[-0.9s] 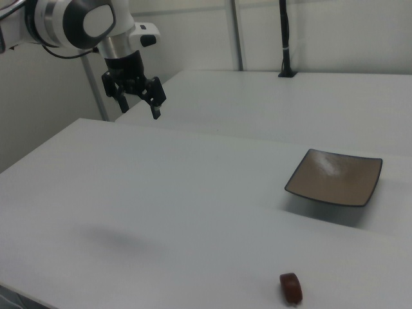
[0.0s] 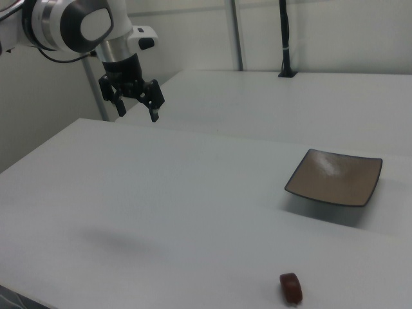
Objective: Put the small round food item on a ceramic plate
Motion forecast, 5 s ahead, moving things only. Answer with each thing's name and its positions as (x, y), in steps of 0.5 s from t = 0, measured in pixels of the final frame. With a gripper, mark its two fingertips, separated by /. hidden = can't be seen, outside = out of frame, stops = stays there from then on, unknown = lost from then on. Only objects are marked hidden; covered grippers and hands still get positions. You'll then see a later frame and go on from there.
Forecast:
small round reddish-brown food item: (291, 288) (291, 288) (291, 288) (291, 288) (291, 288) (291, 288) (291, 288) (291, 288) (290, 288) (290, 286) (290, 262)
gripper: (154, 121)/(125, 116) (169, 126)/(134, 127) (184, 132)/(146, 137) (218, 146)/(179, 151) (254, 184)/(216, 190) (286, 231)/(246, 236) (302, 261)/(262, 266) (310, 282)/(272, 288) (304, 288)/(281, 292) (296, 290)/(290, 291) (294, 266)/(289, 267)

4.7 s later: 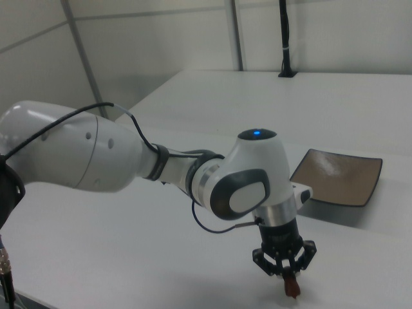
small round reddish-brown food item: (290, 283) (290, 242) (290, 201) (293, 170) (309, 175) (325, 181) (329, 182) stops
gripper: (295, 287)/(290, 288) (291, 233)/(286, 234) (283, 190)/(278, 190) (298, 165)/(294, 165) (318, 162)/(315, 162) (332, 182)/(329, 181) (341, 187)/(319, 186) (343, 184)/(314, 182) (323, 148)/(291, 147) (241, 116)/(208, 112) (155, 112)/(126, 104)

